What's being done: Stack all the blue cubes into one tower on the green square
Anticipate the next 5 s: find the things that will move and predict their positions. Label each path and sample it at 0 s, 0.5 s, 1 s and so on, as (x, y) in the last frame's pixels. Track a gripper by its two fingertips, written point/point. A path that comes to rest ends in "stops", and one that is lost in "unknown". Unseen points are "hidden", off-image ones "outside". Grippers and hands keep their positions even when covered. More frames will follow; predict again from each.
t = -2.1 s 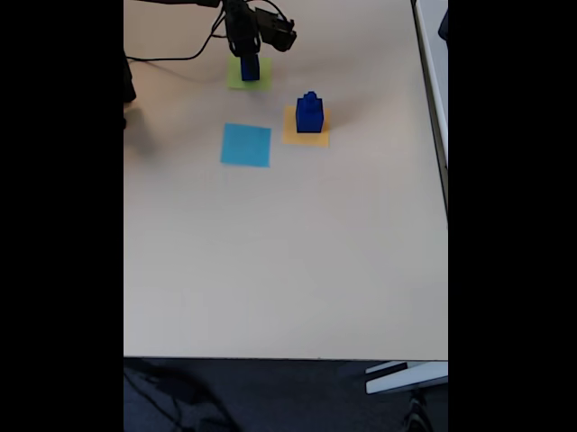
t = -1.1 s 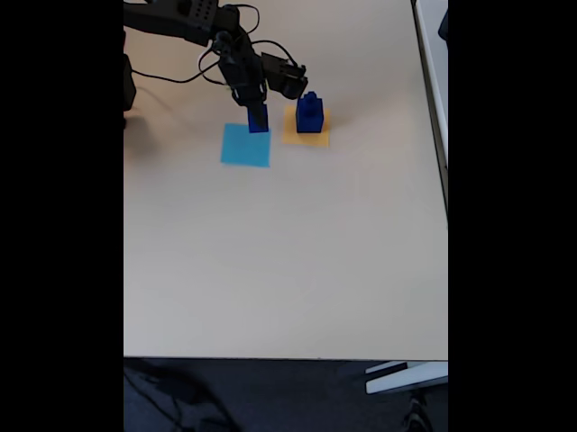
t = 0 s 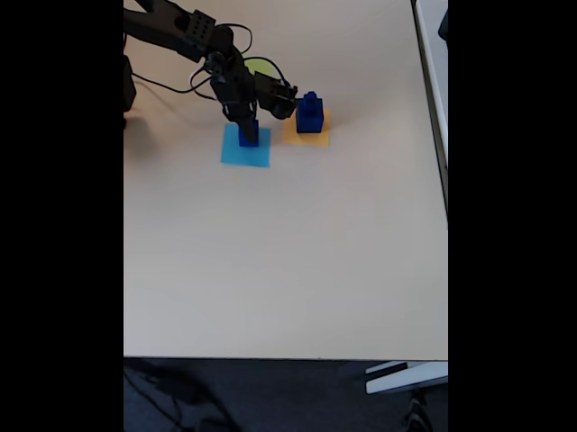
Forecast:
gripper: (255, 126)/(255, 138) (253, 129)/(252, 141) (254, 129)/(253, 141) (253, 130)/(253, 141) (253, 130)/(252, 143) (256, 129)/(255, 145) (281, 108)/(280, 125) (312, 75)/(314, 92) (316, 75)/(318, 90) (315, 78)/(317, 92) (316, 81)/(319, 94)

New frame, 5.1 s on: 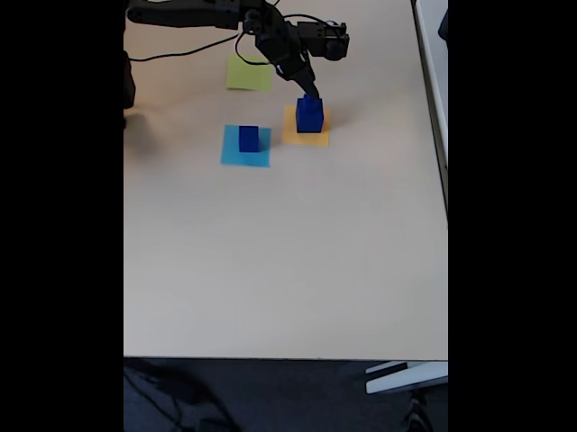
tiny blue cube: (311, 95) (311, 95) (312, 95) (313, 95) (313, 95) (313, 95) (313, 95) (312, 93) (307, 84) (283, 64) (260, 63)
gripper: (317, 82)/(319, 95) (320, 84)/(322, 97) (316, 87)/(318, 99) (313, 89)/(315, 99) (313, 91)/(315, 97) (312, 92)/(313, 96) (312, 93)/(313, 95) (312, 94)/(313, 96) (307, 82)/(307, 84) (285, 63)/(285, 65) (261, 63)/(260, 65)

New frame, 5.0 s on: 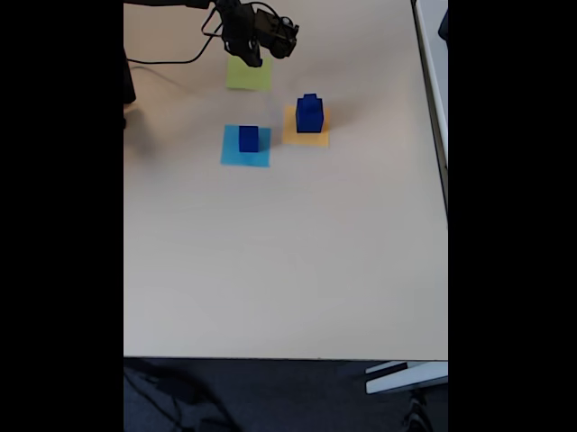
tiny blue cube: (260, 63) (256, 66) (252, 70) stops
gripper: (261, 63)/(260, 65) (258, 60)/(258, 62) (252, 72)/(252, 74) (252, 71)/(251, 73) (252, 71)/(251, 75) (261, 62)/(260, 68) (290, 52)/(289, 61) (298, 80)/(299, 96) (301, 87)/(302, 105) (307, 93)/(308, 111) (312, 93)/(313, 109)

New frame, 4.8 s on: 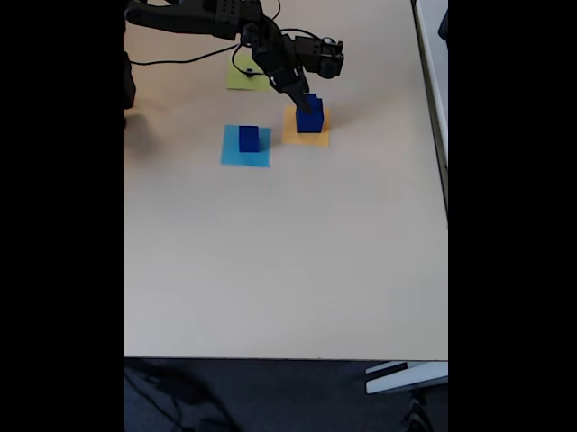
small blue cube: (310, 103) (310, 103) (310, 101) (310, 99) (307, 94) (294, 95) (274, 108) (263, 114) (256, 120) (250, 125) (249, 126)
gripper: (311, 94)/(312, 111) (313, 93)/(314, 108) (312, 91)/(314, 105) (312, 92)/(313, 103) (312, 91)/(312, 98) (294, 89)/(295, 96) (277, 105)/(277, 111) (264, 112)/(264, 119) (256, 117)/(255, 123) (253, 121)/(253, 127) (253, 121)/(252, 128)

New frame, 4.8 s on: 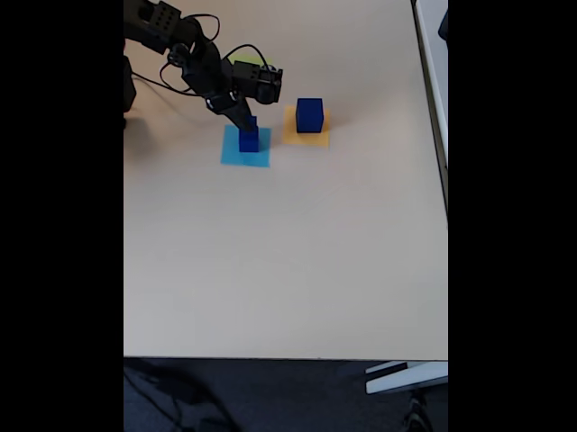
gripper: (253, 121)/(252, 127) (252, 123)/(251, 129) (252, 123)/(251, 129) (252, 123)/(251, 129) (252, 123)/(251, 129) (252, 123)/(251, 129) (252, 122)/(251, 128) (252, 122)/(251, 131) (252, 122)/(251, 133) (261, 117)/(259, 133) (278, 71)/(279, 90)

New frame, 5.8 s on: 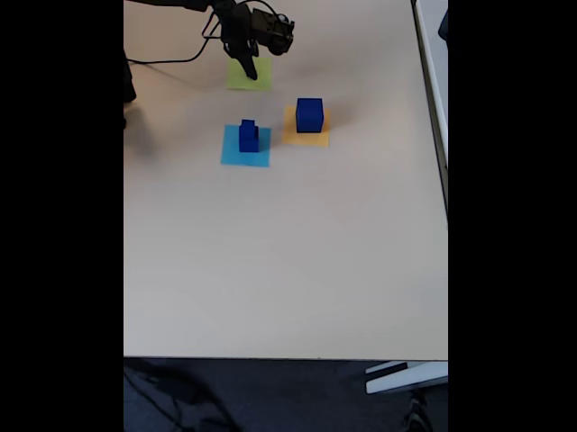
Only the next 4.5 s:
gripper: (261, 61)/(259, 79) (257, 64)/(256, 81) (252, 68)/(251, 84) (251, 74)/(251, 87) (251, 74)/(251, 82) (246, 77)/(246, 86) (246, 77)/(245, 81) (247, 76)/(247, 79) (248, 77)/(248, 83) (247, 78)/(247, 85)

